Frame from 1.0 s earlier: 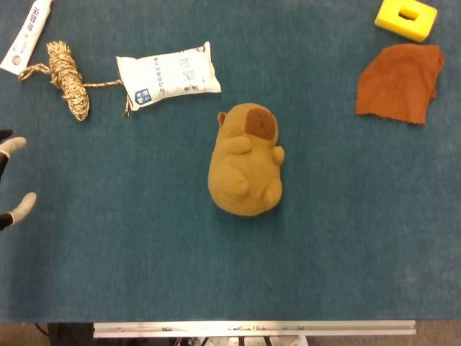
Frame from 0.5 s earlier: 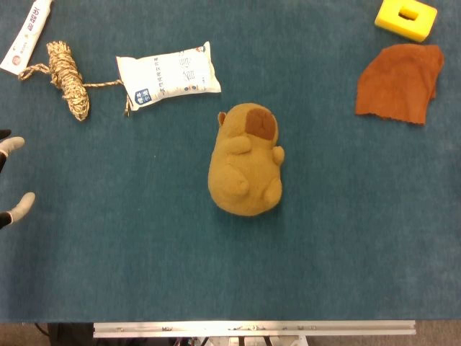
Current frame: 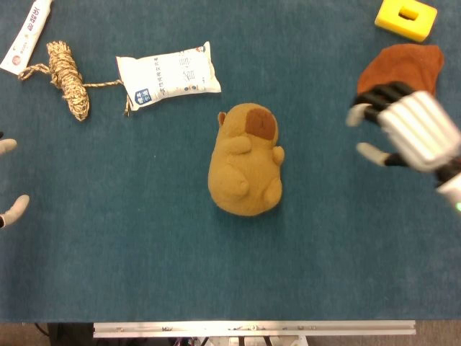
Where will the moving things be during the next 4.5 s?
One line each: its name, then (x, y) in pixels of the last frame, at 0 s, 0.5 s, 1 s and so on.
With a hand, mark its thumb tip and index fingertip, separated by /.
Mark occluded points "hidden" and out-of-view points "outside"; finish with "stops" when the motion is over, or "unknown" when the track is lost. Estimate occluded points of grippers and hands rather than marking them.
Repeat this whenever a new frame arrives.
brown capybara plush toy: (246, 160) (246, 160) (243, 160) (238, 160) (238, 161) (237, 160) (239, 163) (235, 161) stops
left robot hand: (26, 197)/(14, 143) (14, 199)/(1, 145) (8, 200)/(0, 146) (4, 200)/(0, 146) (4, 198)/(0, 145) (5, 198)/(0, 145) (3, 199)/(0, 146) (4, 197)/(0, 143) (2, 191)/(0, 138) (11, 185)/(2, 132)
right robot hand: (359, 147)/(351, 123) (275, 148)/(259, 127) (252, 148)/(238, 131) (238, 149)/(224, 136) (237, 150)/(226, 139) (238, 146)/(204, 113) (239, 155)/(222, 139) (244, 148)/(207, 112) (329, 124)/(293, 73) outside

